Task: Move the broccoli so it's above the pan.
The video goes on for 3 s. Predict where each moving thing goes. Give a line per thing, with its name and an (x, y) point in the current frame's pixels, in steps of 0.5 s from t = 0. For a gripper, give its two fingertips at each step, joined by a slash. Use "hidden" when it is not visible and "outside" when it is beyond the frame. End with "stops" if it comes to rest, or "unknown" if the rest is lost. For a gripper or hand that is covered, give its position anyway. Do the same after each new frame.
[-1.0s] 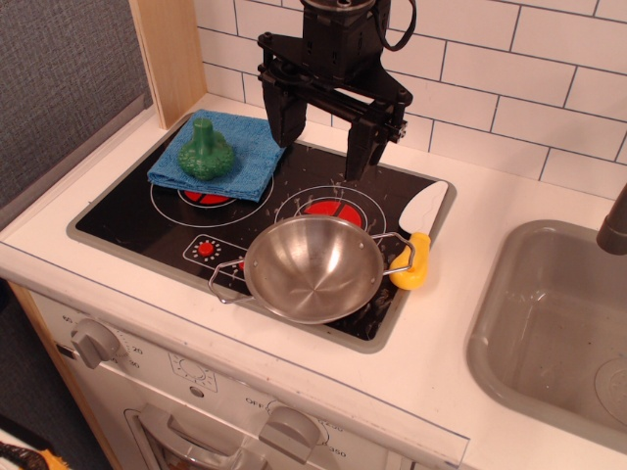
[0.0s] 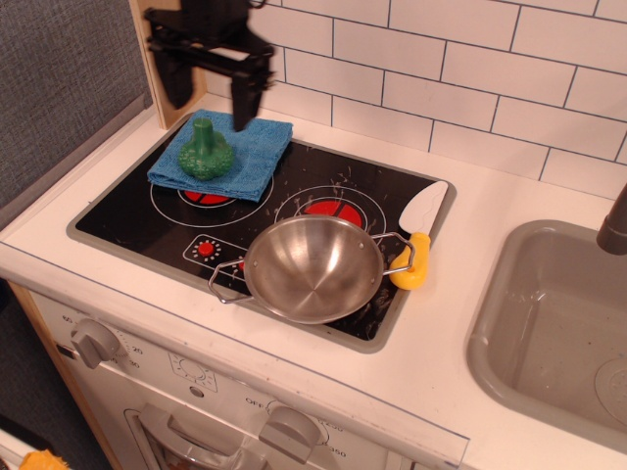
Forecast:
green toy broccoli: (206, 153) (205, 153) (202, 155) (257, 123) (350, 120) (354, 172) (353, 176)
black robot gripper: (179, 106)/(240, 129) (169, 131)/(222, 149) (179, 148)/(208, 158) (235, 114)/(261, 125) (328, 111)/(354, 121) (330, 137)/(367, 154) (328, 143)/(386, 167)

